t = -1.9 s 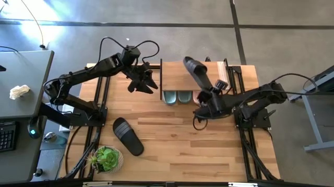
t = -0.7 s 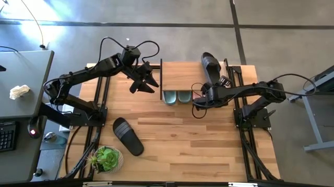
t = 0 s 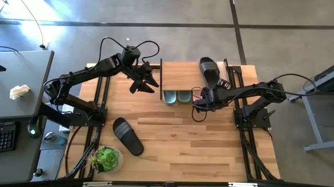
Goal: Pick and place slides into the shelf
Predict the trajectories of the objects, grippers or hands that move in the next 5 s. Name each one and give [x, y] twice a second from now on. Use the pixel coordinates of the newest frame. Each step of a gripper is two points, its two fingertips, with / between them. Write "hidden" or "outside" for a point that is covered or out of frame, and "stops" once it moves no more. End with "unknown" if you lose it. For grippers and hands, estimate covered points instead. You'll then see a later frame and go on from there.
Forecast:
robot's left gripper: [158, 87]/[155, 92] [158, 87]/[155, 93] [157, 88]/[155, 94] [146, 98]/[148, 102] [126, 110]/[130, 114] [119, 121]/[124, 124] [121, 124]/[126, 126] [121, 127]/[126, 129] [124, 130]/[128, 132] [127, 130]/[128, 131] [128, 130]/[128, 131]
robot's right gripper: [216, 94]/[219, 88] [212, 99]/[215, 91] [211, 101]/[213, 93] [207, 106]/[209, 98] [187, 126]/[188, 116] [186, 129]/[187, 120] stops

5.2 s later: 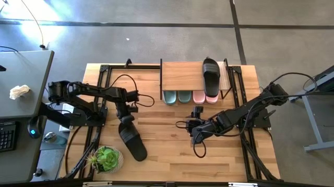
black slide sandal: [133, 141] [147, 130] [161, 118] [162, 107] [162, 101] [162, 102] [162, 101] [163, 101] [164, 100] [167, 100] [169, 99]
robot's left gripper: [129, 130]/[129, 130] [141, 124]/[141, 124] [153, 111]/[153, 111] [155, 93]/[155, 93] [154, 93]/[154, 93] [153, 93]/[153, 93] [153, 93]/[153, 93] [154, 92]/[154, 93] [158, 85]/[157, 89] [161, 81]/[160, 87] [157, 77]/[159, 83]
robot's right gripper: [185, 128]/[186, 118] [181, 130]/[180, 120] [183, 115]/[181, 111] [186, 124]/[185, 123] [184, 119]/[182, 118] [182, 113]/[179, 110] [177, 113]/[176, 111] [177, 111]/[177, 111] [178, 111]/[177, 110] [180, 111]/[179, 110] [182, 113]/[181, 112]

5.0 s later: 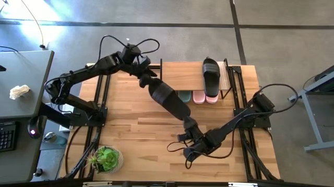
black slide sandal: [169, 99] [169, 95] [177, 73] [188, 65] [188, 76] [196, 78] [197, 76] [195, 75] stops
robot's left gripper: [157, 77]/[159, 83] [154, 71]/[156, 76] [148, 67]/[151, 71] [148, 69]/[151, 73] [148, 69]/[151, 74] [149, 71]/[152, 76] [153, 77]/[155, 83] [152, 77]/[155, 83] [152, 78]/[154, 84] [151, 78]/[153, 84] [153, 82]/[154, 89]
robot's right gripper: [182, 113]/[181, 112] [181, 109]/[181, 108] [184, 90]/[184, 89] [195, 76]/[197, 75] [188, 90]/[189, 89] [200, 93]/[201, 92] [198, 88]/[199, 87] [197, 90]/[198, 88] [194, 94]/[197, 88] [189, 97]/[193, 90] [201, 85]/[206, 78]

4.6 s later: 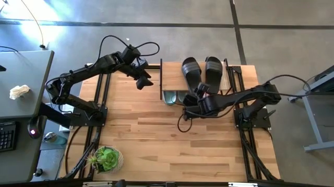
robot's left gripper: [151, 78]/[153, 85] [154, 84]/[154, 92] [157, 93]/[154, 102] [156, 96]/[154, 105] stops
robot's right gripper: [189, 96]/[193, 90] [207, 80]/[212, 74] [217, 74]/[219, 68] [214, 73]/[216, 68] [214, 73]/[216, 68] [213, 71]/[215, 66] [212, 68]/[212, 68] [207, 69]/[207, 69] [208, 68]/[208, 68] stops

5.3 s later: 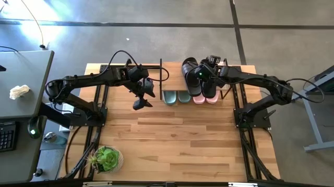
robot's left gripper: [155, 98]/[153, 107] [155, 98]/[153, 107] [155, 98]/[152, 107] [155, 98]/[153, 107] [154, 96]/[154, 105] [164, 103]/[163, 106] [146, 96]/[146, 96] [125, 94]/[125, 95] [117, 94]/[117, 94] [118, 95]/[118, 95] [127, 98]/[127, 98]
robot's right gripper: [207, 71]/[208, 66] [205, 73]/[206, 68] [208, 75]/[209, 71] [207, 83]/[208, 79] [203, 100]/[205, 95] [198, 112]/[198, 112] [212, 102]/[212, 102] [228, 88]/[228, 88] [228, 94]/[228, 94] [224, 102]/[224, 102] [219, 105]/[219, 105]

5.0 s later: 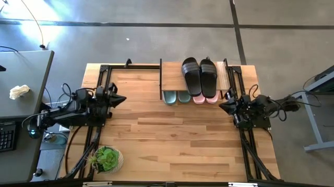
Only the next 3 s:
robot's right gripper: [219, 105]/[219, 105] [214, 107]/[214, 107] [210, 107]/[210, 107] stops

